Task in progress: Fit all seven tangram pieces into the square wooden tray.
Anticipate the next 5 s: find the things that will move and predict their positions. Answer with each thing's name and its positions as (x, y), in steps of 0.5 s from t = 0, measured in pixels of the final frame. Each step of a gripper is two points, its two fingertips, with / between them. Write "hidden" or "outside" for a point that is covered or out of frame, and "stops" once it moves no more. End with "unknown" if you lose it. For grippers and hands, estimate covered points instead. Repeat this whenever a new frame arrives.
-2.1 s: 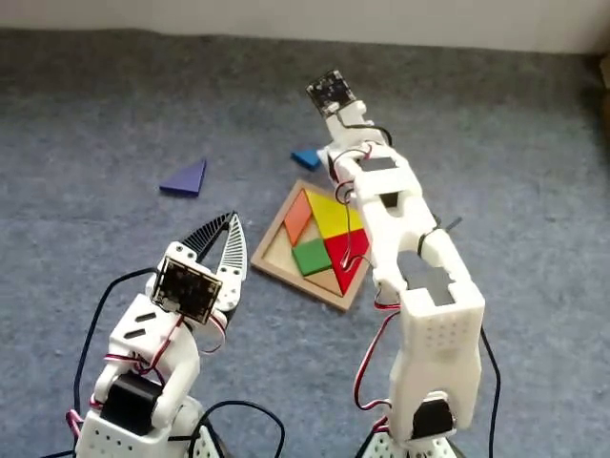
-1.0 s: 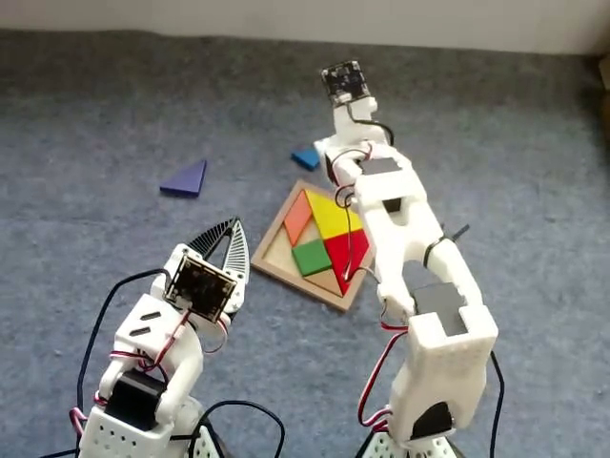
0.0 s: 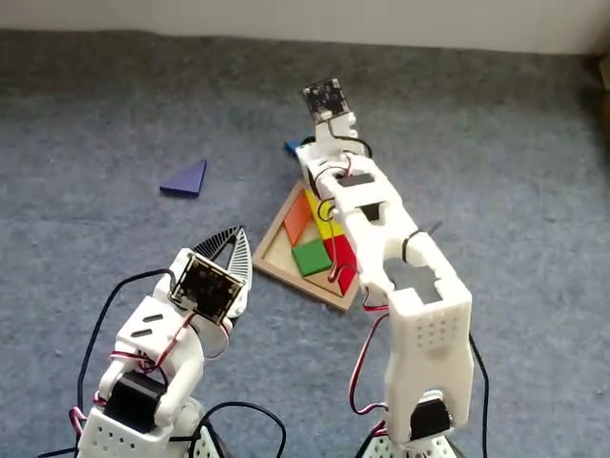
small blue triangle: (300, 150) hidden hidden (327, 176) (332, 175) (330, 175) hidden (330, 175) stops
right gripper: (307, 153)/(330, 148) (305, 159)/(327, 153) (302, 165)/(323, 157) (327, 191)/(347, 185) (374, 218)/(393, 214) (352, 179)/(376, 181) (331, 170)/(356, 172) (327, 196)/(352, 193) (348, 199)/(373, 195) (341, 189)/(366, 190) (335, 187)/(360, 189)

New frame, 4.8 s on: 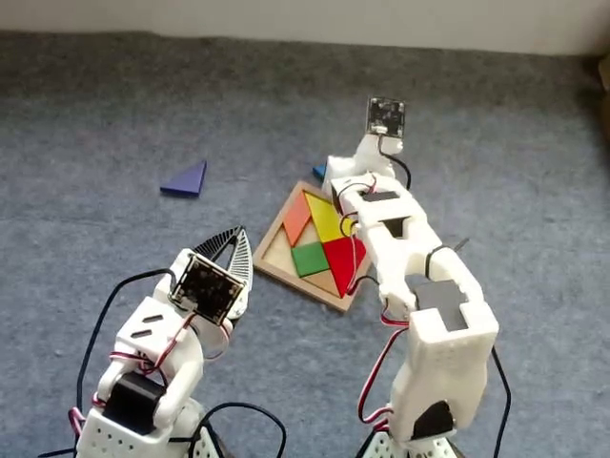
small blue triangle: (330, 175) (332, 173) (332, 173) (332, 173) (332, 173) (340, 164) (338, 164) (335, 164) (335, 165) (333, 167) (333, 177)
left gripper: (239, 226)/(243, 228) (239, 226)/(243, 228) (239, 226)/(243, 228) (239, 226)/(243, 228) (244, 230)/(248, 232) (250, 235)/(254, 238) stops
right gripper: (334, 182)/(358, 186) (337, 195)/(362, 193) (364, 212)/(389, 209) (326, 181)/(352, 174) (321, 172)/(349, 165) (327, 152)/(356, 149) (330, 162)/(358, 159) (339, 182)/(364, 177) (353, 163)/(379, 159) (351, 149)/(376, 146) (351, 177)/(374, 174)

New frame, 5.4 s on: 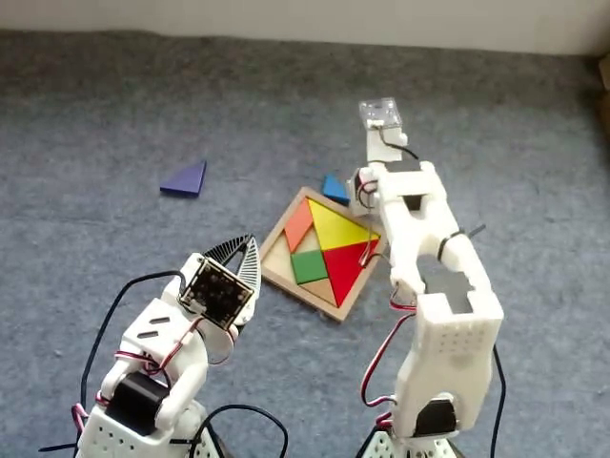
small blue triangle: (335, 190) (335, 190) hidden hidden hidden (398, 208) hidden hidden hidden hidden (405, 195)
left gripper: (250, 235)/(254, 238) (250, 235)/(254, 238) (250, 235)/(254, 238) (250, 235)/(254, 238) (250, 235)/(254, 238) (250, 235)/(254, 238) (250, 235)/(254, 238) (250, 235)/(254, 238) (243, 239)/(246, 241) (206, 259)/(211, 261) (170, 278)/(176, 280)
right gripper: (359, 208)/(382, 204) (367, 195)/(389, 189) (324, 191)/(349, 190) (341, 200)/(366, 197) (367, 215)/(392, 212) (396, 231)/(421, 229) (390, 228)/(416, 226) (383, 225)/(409, 222) (381, 219)/(408, 218) (388, 203)/(416, 209) (395, 186)/(424, 199)

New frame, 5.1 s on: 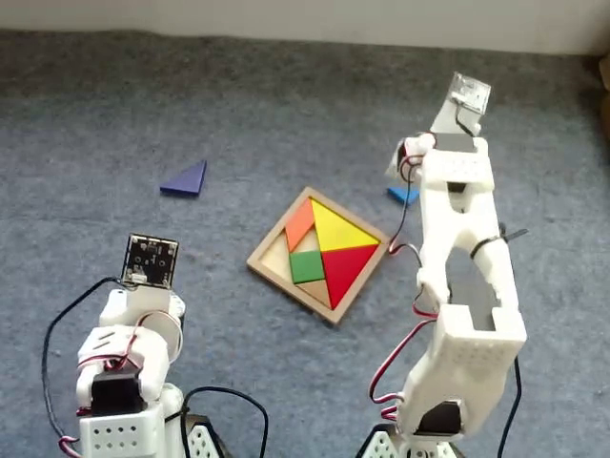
small blue triangle: (405, 195) (407, 197) (414, 207) (419, 208) (419, 206) (418, 203) (417, 203) (419, 203) (425, 202) (426, 200) (422, 187)
right gripper: (396, 183)/(426, 198) (392, 183)/(423, 200) (393, 205)/(424, 219) (403, 208)/(433, 219) (401, 198)/(432, 211) (400, 192)/(431, 205) (396, 195)/(428, 210) (399, 193)/(429, 208) (411, 196)/(435, 209) (413, 195)/(436, 205) (407, 184)/(434, 187)

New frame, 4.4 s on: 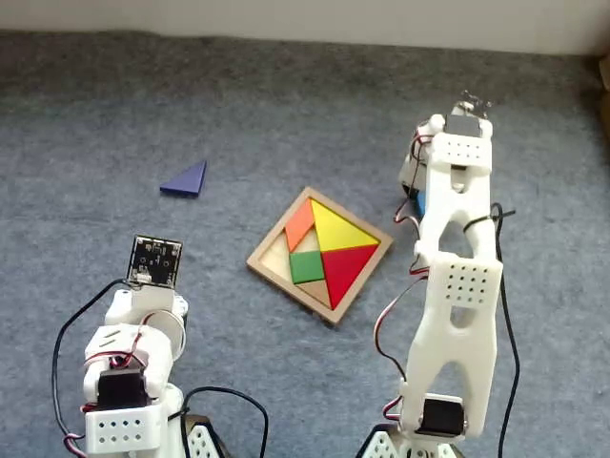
small blue triangle: (427, 202) (423, 190) (383, 217) (355, 248) hidden hidden hidden (309, 243) (308, 243) (315, 266) (317, 272)
right gripper: (414, 198)/(437, 209) (408, 186)/(434, 191) (367, 218)/(393, 213) (341, 250)/(360, 235) (325, 254)/(335, 235) (316, 252)/(321, 232) (318, 264)/(323, 241) (307, 240)/(324, 223) (305, 234)/(324, 219) (309, 257)/(327, 242) (314, 264)/(329, 251)

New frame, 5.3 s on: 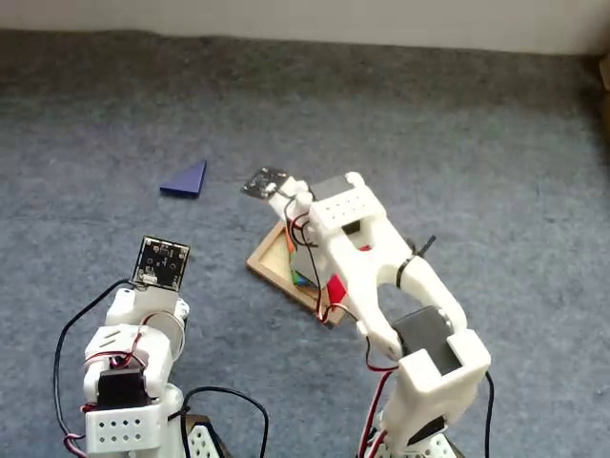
small blue triangle: (310, 274) hidden (308, 240) stops
left gripper: (168, 284)/(173, 286) (168, 284)/(173, 286) (168, 284)/(173, 286) (169, 285)/(174, 287) (159, 283)/(175, 286) (150, 279)/(174, 282) (139, 265)/(165, 269) (133, 230)/(163, 237) (147, 190)/(184, 204) (175, 178)/(219, 198) (178, 178)/(214, 194)
right gripper: (319, 286)/(332, 274) (318, 266)/(328, 258) (321, 268)/(330, 260) (341, 286)/(348, 281) (367, 303)/(373, 299) (389, 316)/(394, 313) stops

